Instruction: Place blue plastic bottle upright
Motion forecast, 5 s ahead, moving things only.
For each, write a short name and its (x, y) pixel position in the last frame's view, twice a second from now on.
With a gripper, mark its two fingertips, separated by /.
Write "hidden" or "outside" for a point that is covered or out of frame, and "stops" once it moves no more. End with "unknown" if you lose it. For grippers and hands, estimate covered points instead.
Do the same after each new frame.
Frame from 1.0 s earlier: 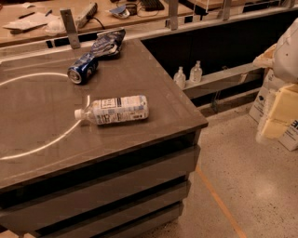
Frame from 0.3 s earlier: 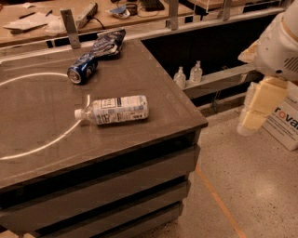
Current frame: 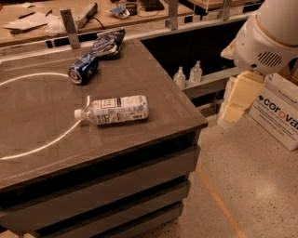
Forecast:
clear plastic bottle with white cap: (115, 110) (115, 110) (115, 110) (115, 110) (115, 110) (115, 110) (115, 110) (115, 109) (116, 104) (115, 90) (114, 73)
white robot gripper with yellow fingers: (224, 125)/(226, 102) (193, 122)/(196, 96) (166, 120)/(168, 94) (146, 121)/(146, 92) (132, 124)/(131, 93) (119, 128)/(118, 95) (110, 132)/(109, 98) (105, 130)/(103, 99) (105, 120)/(104, 99) (101, 103)/(100, 82) (101, 84)/(101, 59)

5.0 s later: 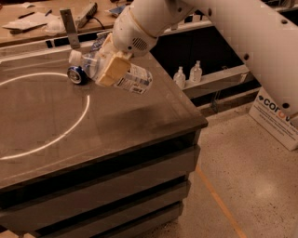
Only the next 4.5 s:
clear plastic bottle with white cap: (114, 73) (117, 64) (118, 65) (118, 72) (117, 78) (119, 82) (121, 84) (124, 84) stops
white robot gripper with yellow fingers: (101, 84)/(101, 59) (105, 74)/(105, 48) (106, 72)/(108, 49) (108, 79)/(108, 55) (109, 85)/(109, 61) (111, 87)/(111, 65) (113, 88)/(114, 67) (117, 89)/(119, 68) (133, 101)/(125, 61) (155, 107)/(146, 61)

